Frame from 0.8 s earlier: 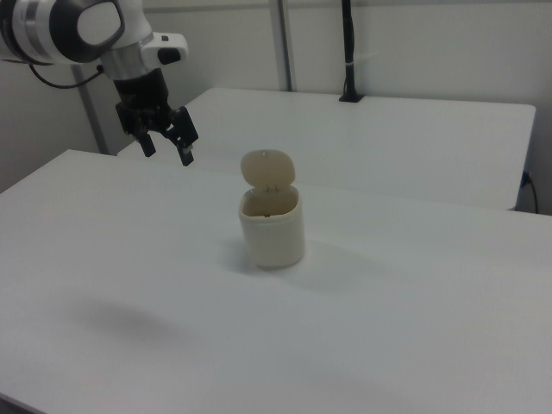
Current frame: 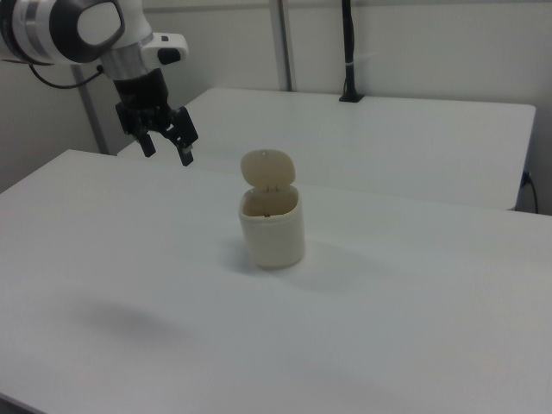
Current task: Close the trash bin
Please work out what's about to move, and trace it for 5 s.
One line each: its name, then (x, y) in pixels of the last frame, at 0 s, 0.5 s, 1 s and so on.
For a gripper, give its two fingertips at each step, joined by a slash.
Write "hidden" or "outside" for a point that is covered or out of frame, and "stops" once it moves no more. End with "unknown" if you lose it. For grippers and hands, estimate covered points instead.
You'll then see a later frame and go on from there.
cream trash bin lid: (267, 170) (267, 170) (267, 170) (267, 170) (267, 170) (267, 170) (267, 172) (267, 174) (267, 177) (268, 185) (269, 197)
gripper: (189, 163)/(154, 155) (189, 163)/(154, 155) (194, 163)/(159, 155) (216, 146)/(184, 138) (233, 125)/(225, 117) (264, 128)/(264, 128) (269, 139)/(269, 139) (272, 145)/(272, 144) (269, 160)/(269, 160) (265, 178)/(265, 178) (265, 203)/(265, 202)

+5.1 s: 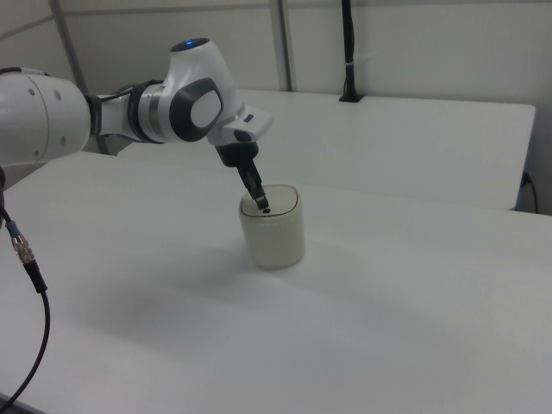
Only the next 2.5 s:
gripper: (265, 206)/(265, 206) (266, 209)/(266, 209) (260, 189)/(260, 189) (194, 156)/(192, 153) (163, 163)/(140, 148) (177, 165)/(142, 155)

